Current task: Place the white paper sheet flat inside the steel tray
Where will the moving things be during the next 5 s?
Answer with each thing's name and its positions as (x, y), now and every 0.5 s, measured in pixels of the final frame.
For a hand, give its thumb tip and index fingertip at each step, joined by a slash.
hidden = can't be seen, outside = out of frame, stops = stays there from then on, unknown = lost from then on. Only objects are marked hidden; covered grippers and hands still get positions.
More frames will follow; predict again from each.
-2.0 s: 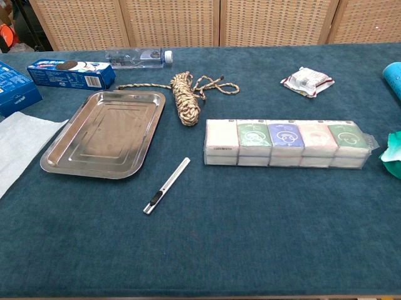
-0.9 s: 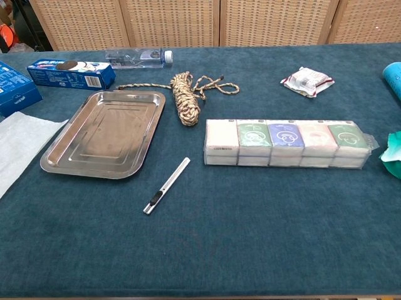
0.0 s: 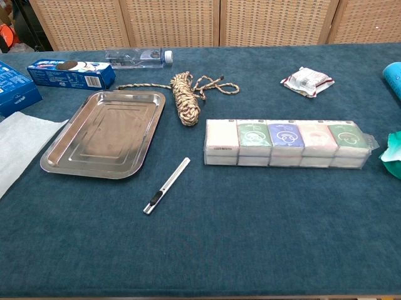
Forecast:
white paper sheet: (15, 146) (15, 146) (15, 146) (15, 146) (15, 146) (15, 146) (15, 145) (13, 142) (10, 145) (9, 125) (9, 97)

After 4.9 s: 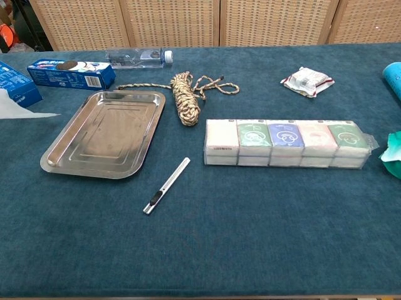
white paper sheet: (5, 105) (24, 67) (49, 98) (80, 100) (101, 114) (112, 117) (115, 119) (114, 122) (118, 125) (115, 129) (111, 133)
left robot hand: outside outside (26, 101)/(24, 97) (58, 106)/(56, 103) (78, 128)/(77, 125) (89, 136)/(88, 132) (95, 139)/(92, 135) (103, 142)/(93, 134) (118, 149)/(104, 130) (123, 141)/(113, 104) (119, 139)/(107, 98)

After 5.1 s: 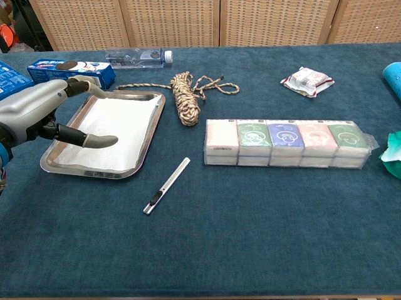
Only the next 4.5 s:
left robot hand: (118, 139)/(105, 97) (111, 125)/(108, 101) (122, 121)/(120, 104) (137, 121)/(135, 106) (143, 136)/(141, 120) (143, 146)/(140, 129) (138, 151)/(136, 134) (140, 142)/(137, 124) (112, 91)/(110, 66) outside

